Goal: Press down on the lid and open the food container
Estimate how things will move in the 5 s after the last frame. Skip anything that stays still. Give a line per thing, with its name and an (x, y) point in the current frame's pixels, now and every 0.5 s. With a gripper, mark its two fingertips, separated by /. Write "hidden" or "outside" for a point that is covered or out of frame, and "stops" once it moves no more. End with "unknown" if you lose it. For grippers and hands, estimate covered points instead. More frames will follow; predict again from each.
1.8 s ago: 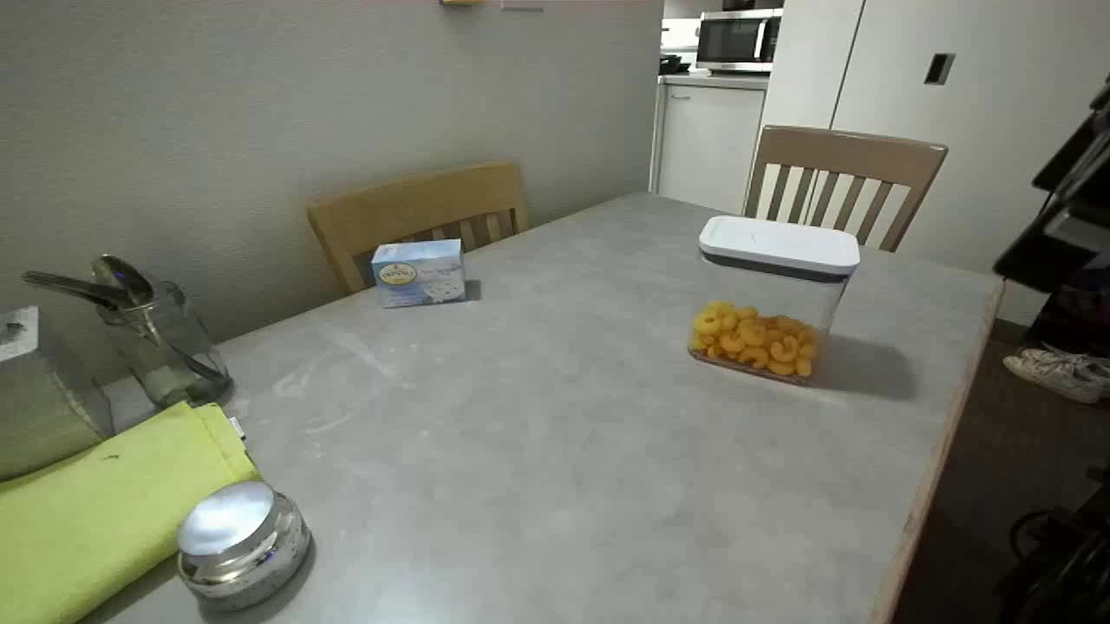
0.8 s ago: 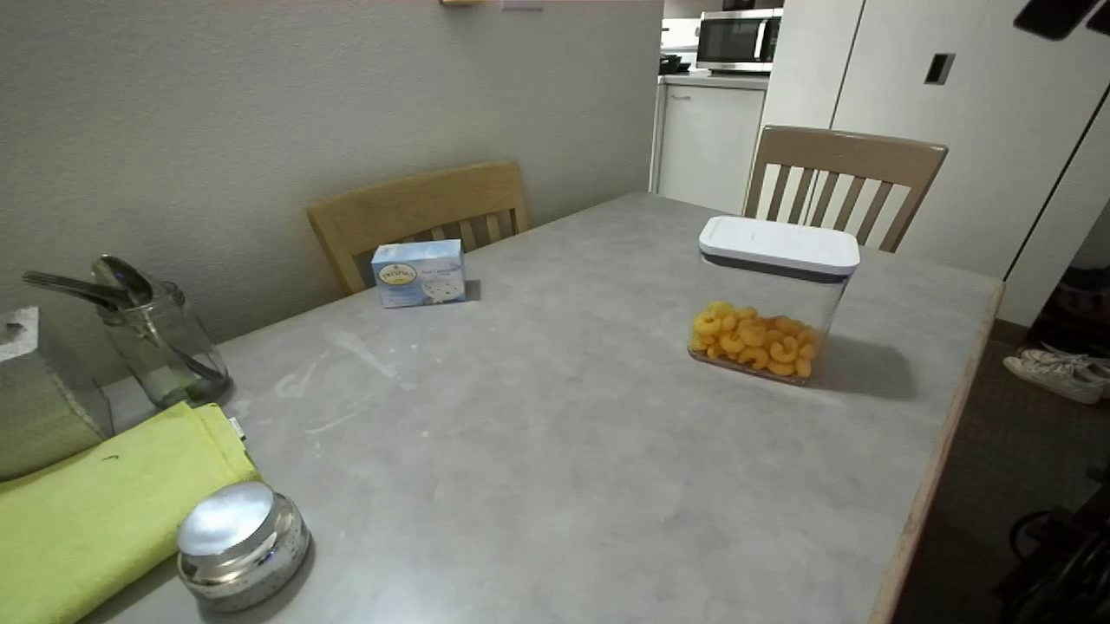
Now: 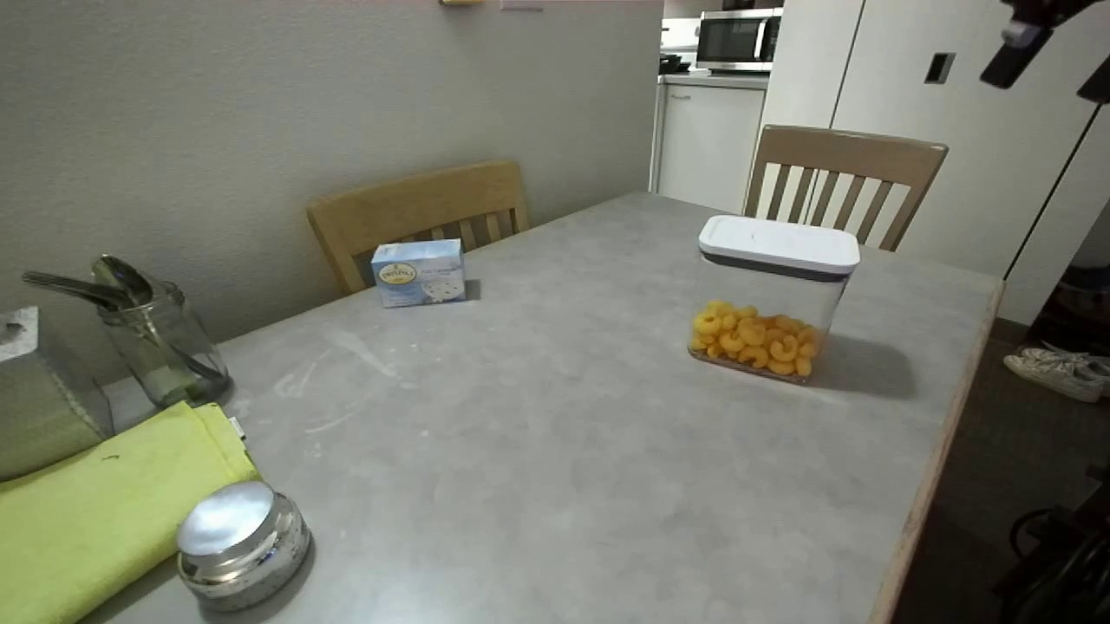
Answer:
gripper: (1082, 97)/(995, 84) (1068, 106)/(981, 94) (1059, 97)/(979, 85) (977, 42)/(929, 28) (904, 53)/(886, 39) (864, 125)/(871, 120) (858, 134)/(866, 131) (814, 161)/(816, 169) (803, 177)/(804, 180) (795, 189)/(795, 189) (799, 228)/(799, 228)

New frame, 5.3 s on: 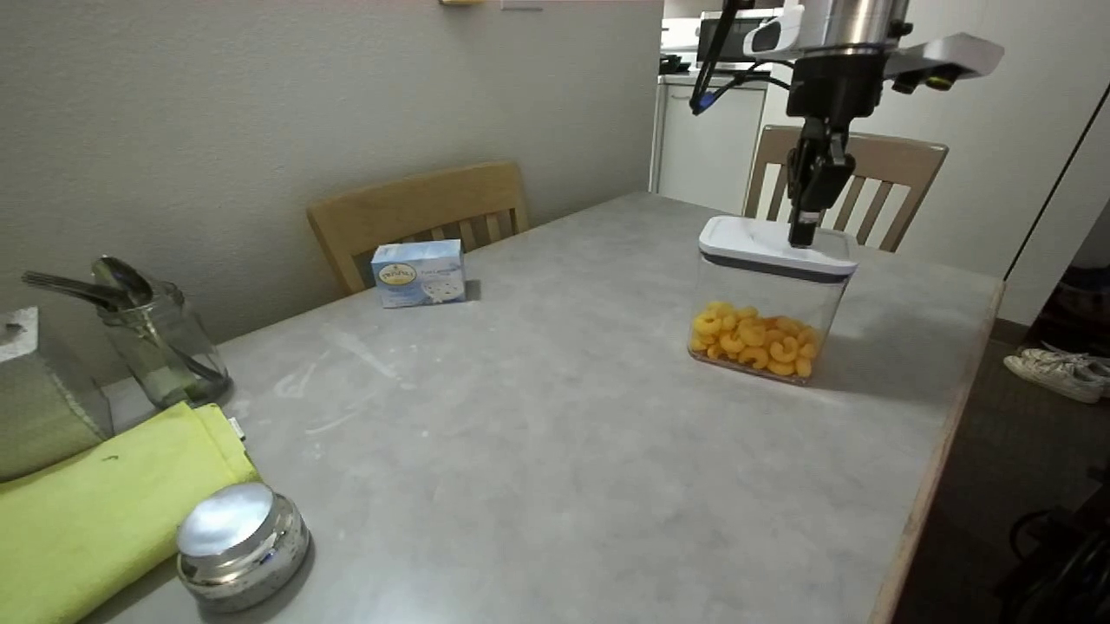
gripper: (798, 243)/(798, 243) (793, 243)/(793, 243) (776, 234)/(776, 235) (767, 238)/(767, 238) (766, 239)/(766, 239) (767, 239)/(767, 239) (767, 238)/(767, 239) (769, 229)/(769, 229) (734, 197)/(735, 198) (729, 185)/(740, 196) (734, 178)/(756, 200)

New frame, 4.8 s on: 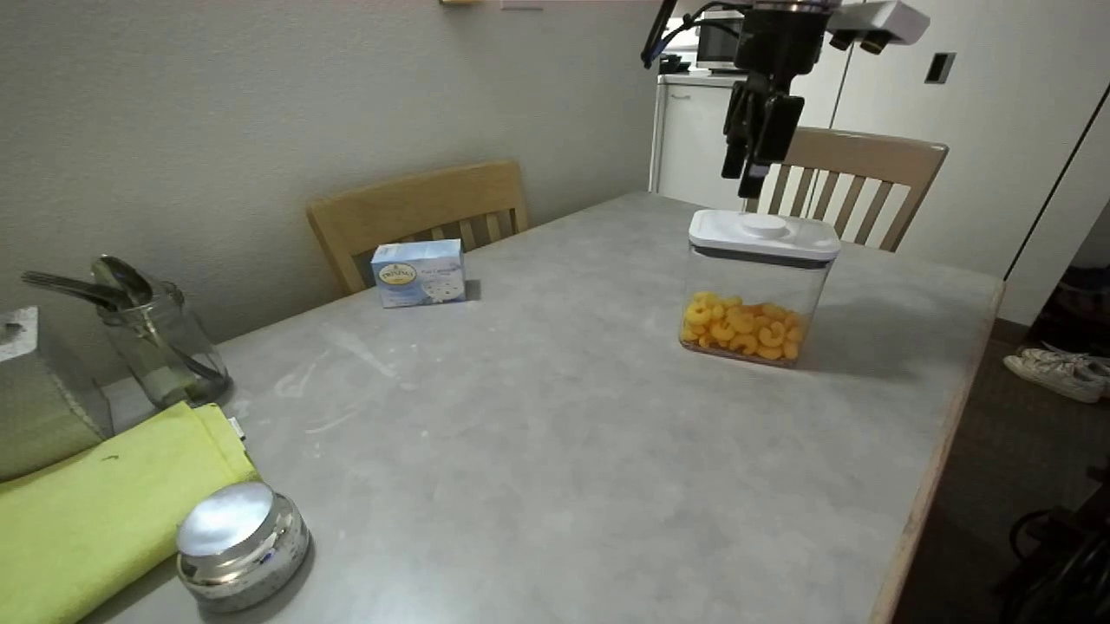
white push-button lid: (763, 237) (763, 237) (765, 240) (768, 242) (768, 244) (767, 245) (766, 245) (762, 241) (761, 239) (759, 236) (744, 194)
gripper: (730, 178)/(747, 196) (748, 195)/(771, 218) (762, 213)/(783, 235) (768, 220)/(779, 232) (769, 216)/(779, 229) (769, 201)/(781, 225) (771, 212)/(781, 239) (767, 220)/(775, 243) (765, 221)/(771, 239) (764, 221)/(770, 238) (750, 181)/(753, 197)

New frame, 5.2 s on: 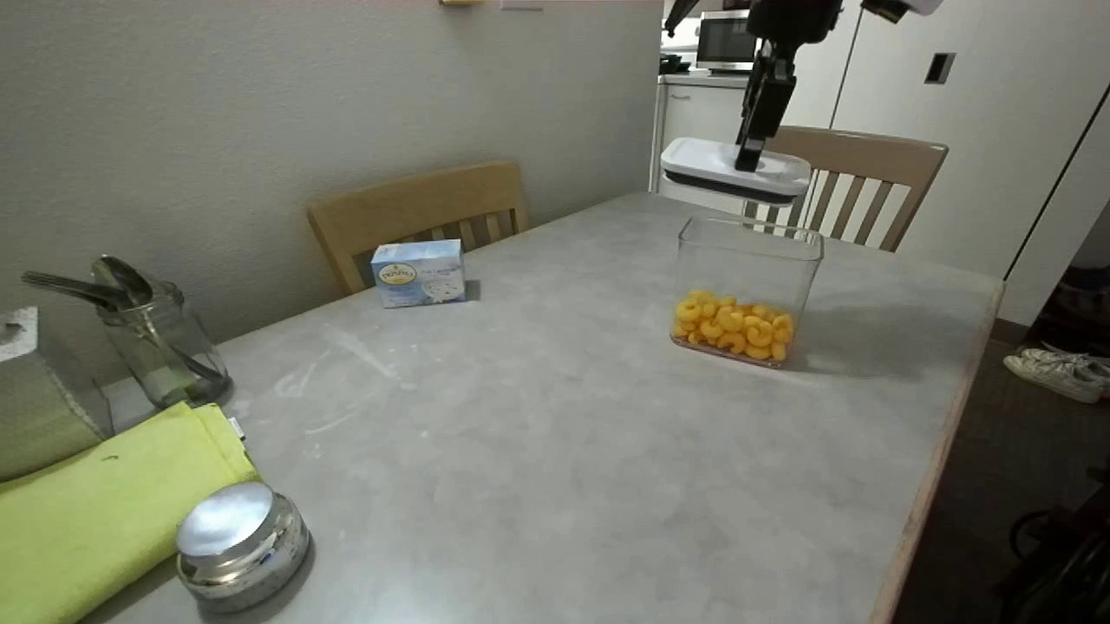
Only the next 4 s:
white push-button lid: (735, 170) (702, 174) (663, 218) (641, 308) (635, 371) stops
gripper: (741, 151)/(744, 167) (712, 147)/(714, 163) (671, 199)/(670, 218) (653, 286)/(639, 310) (646, 346)/(628, 371) (637, 342)/(614, 374) (625, 275)/(591, 316) (615, 206)/(581, 245) (612, 184)/(578, 222)

